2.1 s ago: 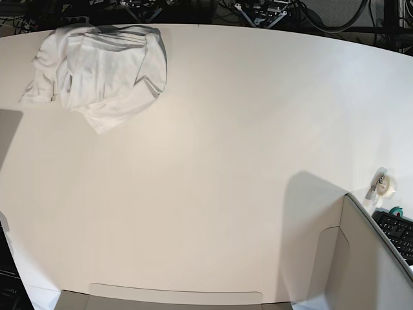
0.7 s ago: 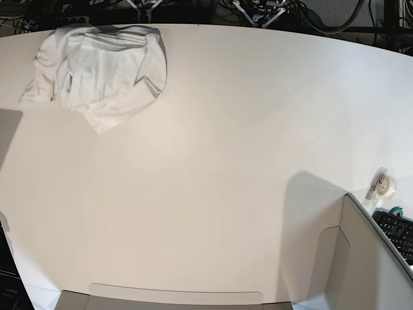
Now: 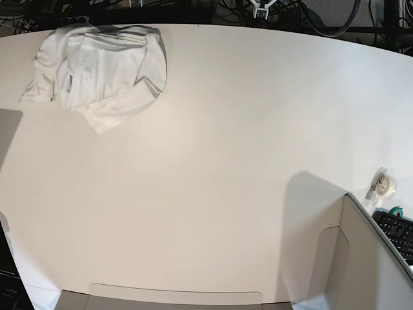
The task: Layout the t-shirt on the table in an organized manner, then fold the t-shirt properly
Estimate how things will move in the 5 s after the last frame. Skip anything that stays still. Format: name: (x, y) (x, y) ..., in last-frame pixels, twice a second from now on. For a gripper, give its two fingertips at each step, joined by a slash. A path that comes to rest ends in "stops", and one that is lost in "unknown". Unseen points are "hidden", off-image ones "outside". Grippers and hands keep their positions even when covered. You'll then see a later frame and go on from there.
robot's left gripper: outside outside (268, 4)/(267, 4) (264, 10)/(263, 10) (233, 13)/(229, 10) (214, 22)/(209, 16) (212, 45)/(208, 38) (203, 68)/(199, 61) (153, 71)/(147, 58) (115, 71)/(110, 55) (112, 57)/(108, 42)
robot's right gripper: outside outside outside (120, 5)/(120, 5) (115, 14)/(115, 14) (115, 21)/(115, 21) (113, 26)/(113, 26) (103, 28)/(103, 28) (48, 36)/(48, 36) (21, 34)/(15, 30) (28, 41)/(23, 36)

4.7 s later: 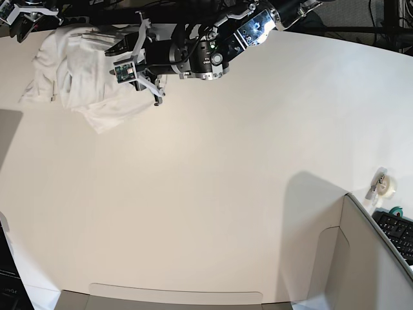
white printed t-shirt: (99, 74) (99, 74) (99, 74) (107, 79) (149, 101) (171, 112) (173, 115) (173, 116) (173, 116) (176, 125) (181, 136)
robot's left gripper: (113, 65)/(109, 49) (114, 57)/(109, 42) (119, 49)/(119, 49) (161, 117)/(161, 117) (231, 172)/(231, 172) (287, 183)/(272, 177) (308, 170)/(293, 165) (291, 152)/(277, 146) stops
robot's right gripper: (25, 37)/(19, 32) (30, 44)/(24, 40) (39, 51)/(34, 46) (48, 45)/(43, 40) (47, 47)/(42, 42) (39, 60)/(33, 55) (37, 79)/(30, 72) (60, 126)/(50, 120) (83, 123)/(74, 117) (90, 128)/(81, 123) (106, 168)/(104, 167)

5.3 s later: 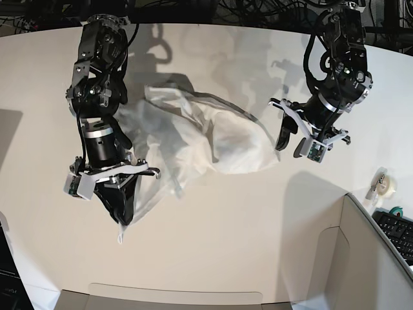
white printed t-shirt: (183, 143) (196, 178) (221, 190) (188, 199) (193, 183) (189, 168) (160, 149) (128, 128) (114, 117) (111, 115) (111, 115)
robot's left gripper: (292, 152)/(277, 145) (308, 156)/(294, 151) (319, 157)/(305, 153) (322, 152)/(308, 148) (329, 153)/(315, 149) (325, 145)/(311, 142) (312, 137)/(299, 132) (303, 135)/(290, 129) (299, 130)/(286, 124) (299, 126)/(287, 120) (300, 131)/(287, 124)
robot's right gripper: (132, 219)/(130, 219) (196, 285)/(194, 285) outside outside (239, 306)/(236, 307) (139, 200)/(137, 200) (49, 124)/(47, 124) (9, 67)/(2, 63) (37, 109)/(17, 101) (69, 153)/(69, 153) (80, 144)/(80, 144)

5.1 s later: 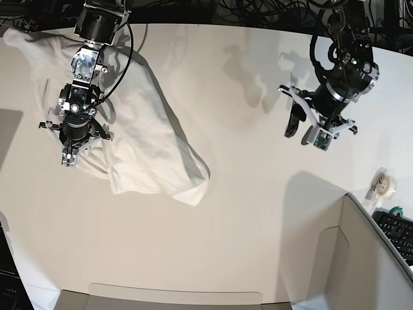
white printed t-shirt: (111, 115) (111, 113) (110, 111) (109, 110) (109, 110) (114, 109) (121, 110) (127, 110) (127, 110) (128, 110) (130, 114)
robot's left gripper: (300, 141)/(286, 134) (226, 175)/(212, 163) (165, 168)/(153, 154) (128, 157)/(118, 144) (133, 173)/(122, 161) (125, 168)/(114, 156) (120, 160)/(110, 147) (122, 170)/(111, 158) (131, 171)/(119, 159) (142, 159)/(131, 149) (134, 155)/(133, 154)
robot's right gripper: (78, 142)/(78, 142) (75, 134)/(75, 134) (76, 130)/(76, 130) (77, 126)/(77, 126) (78, 124)/(78, 124) (89, 127)/(89, 127) (105, 131)/(105, 131) (110, 128)/(110, 128) stops

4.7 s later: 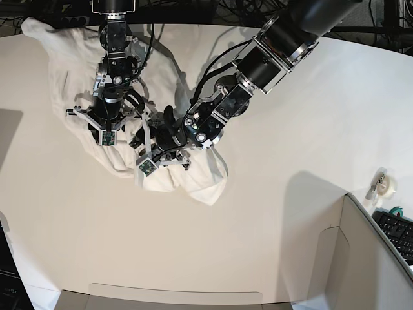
white printed t-shirt: (128, 110) (132, 116) (134, 136) (134, 144) stops
robot's left gripper: (140, 154)/(132, 147) (147, 177)/(146, 176) (240, 209)/(239, 208) (245, 200)/(232, 193) (244, 205)/(231, 202) (258, 192)/(246, 190) (244, 191)/(232, 190) (233, 190)/(221, 190) (228, 184)/(216, 184) (222, 177)/(221, 177) (222, 176)/(216, 176)
robot's right gripper: (109, 128)/(109, 128) (96, 130)/(96, 130) (64, 122)/(64, 122) (62, 122)/(62, 122) (61, 121)/(61, 121) (62, 121)/(62, 121) (62, 120)/(62, 120) (62, 120)/(62, 120) (60, 115)/(60, 115) stops

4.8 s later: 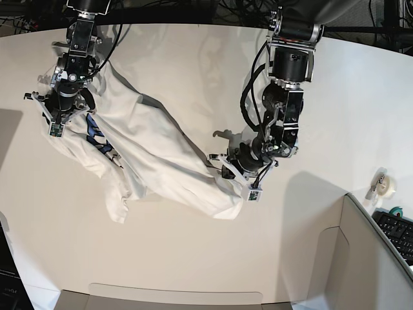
white printed t-shirt: (132, 141) (132, 142) (132, 142) (132, 142) (131, 142) (134, 141) (142, 139) (149, 137) (153, 135) stops
robot's left gripper: (222, 176)/(222, 176) (226, 182)/(217, 182) (236, 188)/(225, 190) (225, 187)/(215, 189) (215, 184)/(214, 184) (243, 182)/(243, 182) (284, 195)/(284, 195) (314, 193)/(313, 192) (319, 180)/(315, 177) (361, 182)/(351, 176) (302, 213)/(292, 210)
robot's right gripper: (61, 115)/(61, 115) (61, 115)/(61, 115) (61, 115)/(61, 115) (61, 115)/(61, 115) (62, 115)/(62, 115) (62, 114)/(62, 114) (60, 114)/(60, 114) (57, 114)/(57, 114) (44, 110)/(44, 110) (43, 118)/(37, 118) (64, 119)/(58, 118)

